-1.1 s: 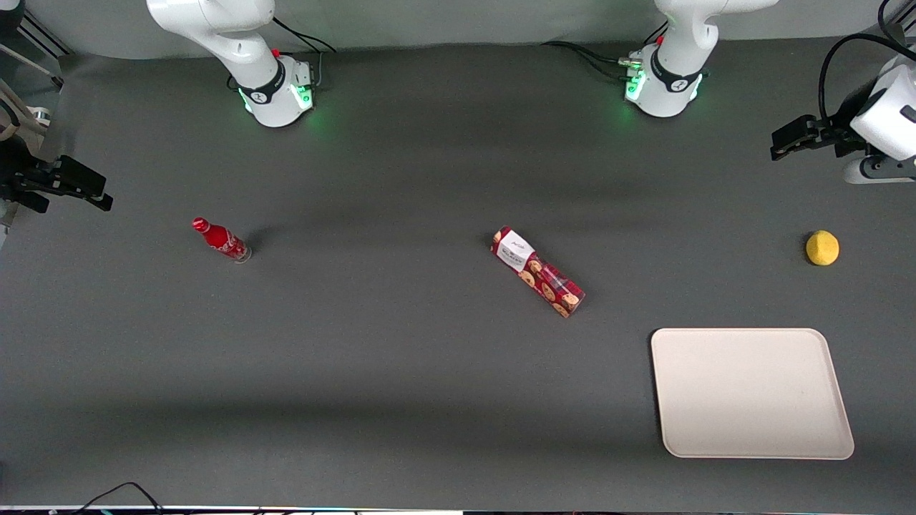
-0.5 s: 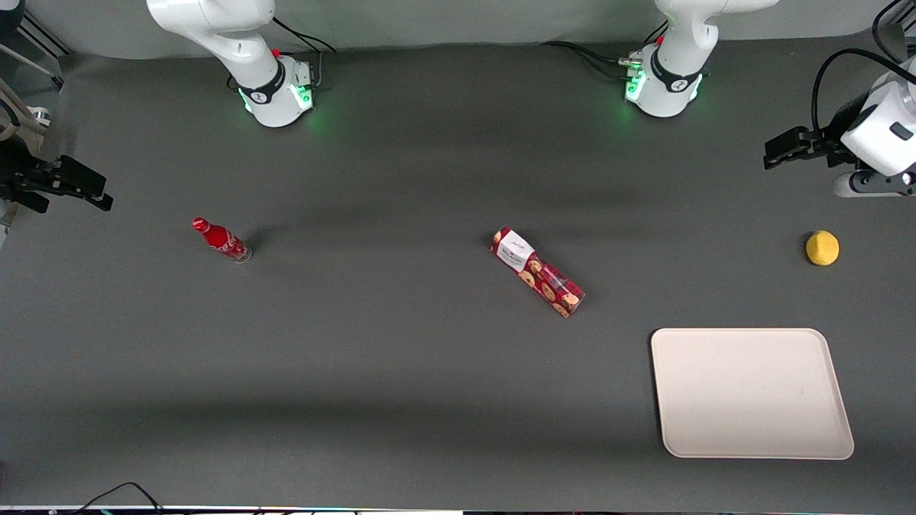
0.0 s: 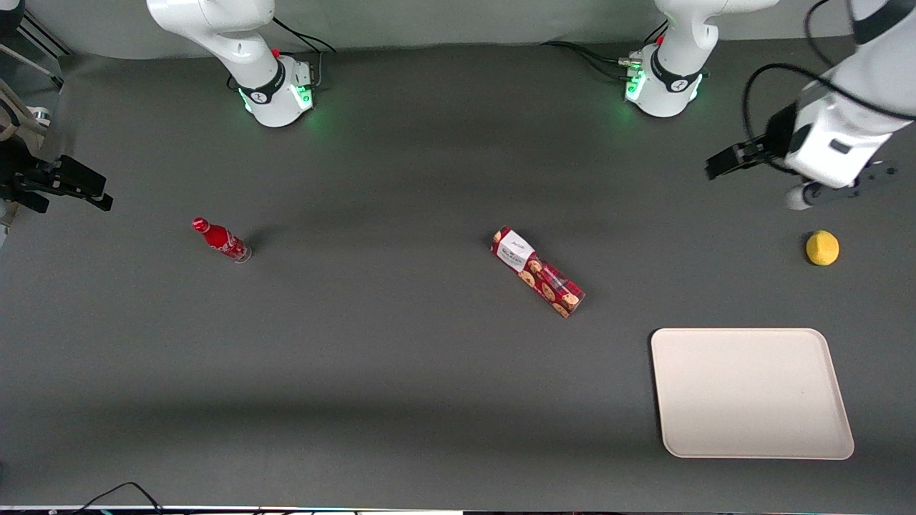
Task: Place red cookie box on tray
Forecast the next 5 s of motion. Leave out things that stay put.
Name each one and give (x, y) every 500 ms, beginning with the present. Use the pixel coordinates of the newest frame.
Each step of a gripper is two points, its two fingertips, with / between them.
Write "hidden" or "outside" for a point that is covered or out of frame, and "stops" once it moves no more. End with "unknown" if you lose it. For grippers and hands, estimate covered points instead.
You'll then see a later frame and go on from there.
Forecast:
red cookie box: (538, 272) (538, 272) (538, 272) (538, 272) (546, 272) (581, 283) (686, 259) (772, 291) (851, 341) (862, 363) (843, 373)
gripper: (711, 174)/(761, 158) (602, 239)/(635, 205) (540, 279)/(563, 246) (524, 278)/(545, 253) (530, 270)/(535, 264) (570, 281)/(576, 275) (649, 257)/(657, 250) (815, 240)/(827, 236) (879, 324)/(892, 323) (826, 361)/(836, 361) (820, 367)/(844, 367)

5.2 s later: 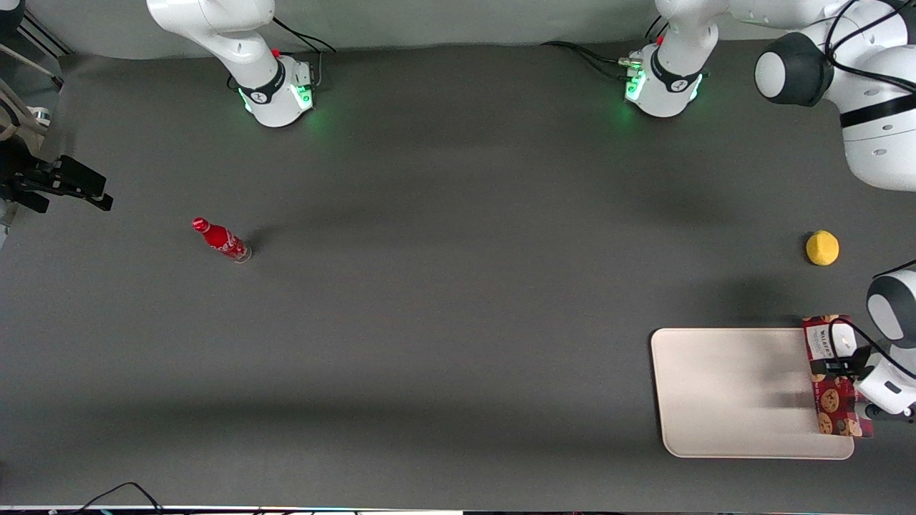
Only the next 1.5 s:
gripper: (817, 368)/(853, 367) (855, 321)/(912, 321) (835, 229)/(899, 232) (789, 169)/(848, 172)

